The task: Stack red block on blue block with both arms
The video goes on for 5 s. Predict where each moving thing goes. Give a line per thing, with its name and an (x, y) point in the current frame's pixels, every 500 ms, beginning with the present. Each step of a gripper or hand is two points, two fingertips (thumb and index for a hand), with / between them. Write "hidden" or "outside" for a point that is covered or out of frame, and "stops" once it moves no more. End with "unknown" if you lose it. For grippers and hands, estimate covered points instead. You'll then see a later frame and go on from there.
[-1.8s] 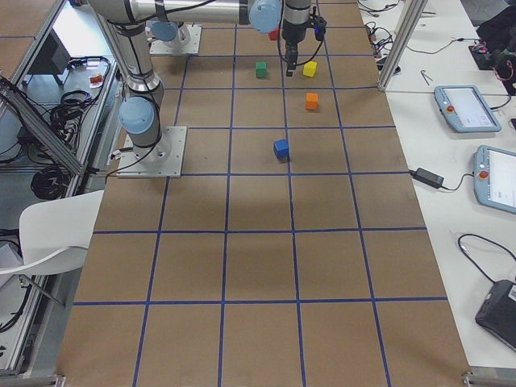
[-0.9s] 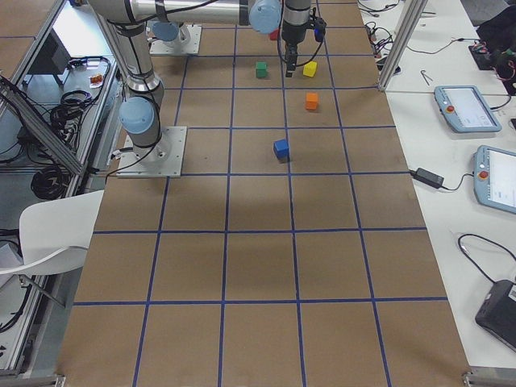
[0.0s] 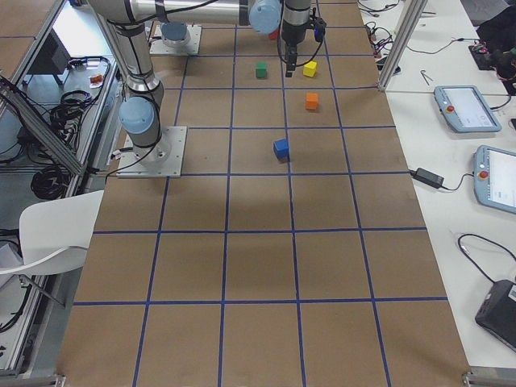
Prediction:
red block: (274, 34) (276, 34) (278, 34) (280, 34) hidden hidden hidden (289, 85) stops
robot's left gripper: (274, 17)/(276, 26) (274, 22)/(276, 31) (276, 26)/(278, 32) (282, 27)/(283, 33) (294, 44)/(294, 50) (293, 70)/(294, 76) (292, 76)/(292, 83) (294, 50)/(293, 60) (288, 5)/(286, 13) outside outside
robot's right gripper: (288, 61)/(288, 76) (288, 61)/(288, 76) (288, 61)/(288, 77) (288, 61)/(288, 77) (288, 61)/(288, 77) (288, 62)/(289, 78) (289, 64)/(289, 80) (289, 64)/(289, 79) (290, 61)/(291, 77) (298, 57)/(299, 73) (298, 58)/(301, 72)

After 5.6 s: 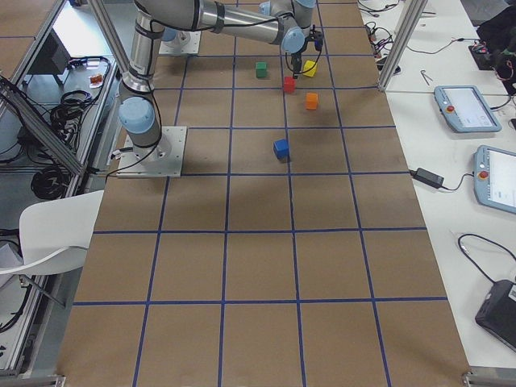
red block: (289, 85) (289, 85) (289, 85) (289, 85) (290, 80) (289, 83) (287, 98) (284, 114) (283, 126) (284, 133) (284, 137)
robot's right gripper: (294, 65)/(295, 78) (292, 70)/(294, 83) (291, 73)/(293, 86) (290, 76)/(292, 89) (292, 78)/(293, 86) (293, 72)/(293, 80) (293, 82)/(294, 91) (285, 103)/(288, 113) (285, 122)/(289, 132) (284, 128)/(289, 138) (284, 131)/(289, 141)

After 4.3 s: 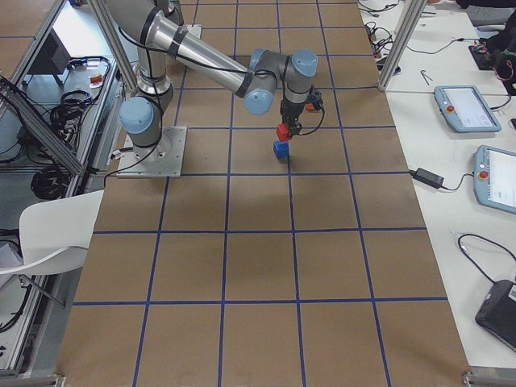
human hand: outside outside (454, 13)/(448, 10) (461, 21)/(457, 19) (471, 32)/(468, 29) (481, 43)/(478, 40) stops
robot's right gripper: (285, 127)/(289, 137) (284, 130)/(289, 140) (285, 133)/(289, 142) (284, 133)/(289, 143) (284, 133)/(288, 143) (283, 129)/(290, 145) (282, 119)/(288, 136) (282, 85)/(285, 102) (281, 68)/(283, 84) (279, 64)/(279, 80) (279, 65)/(279, 81)

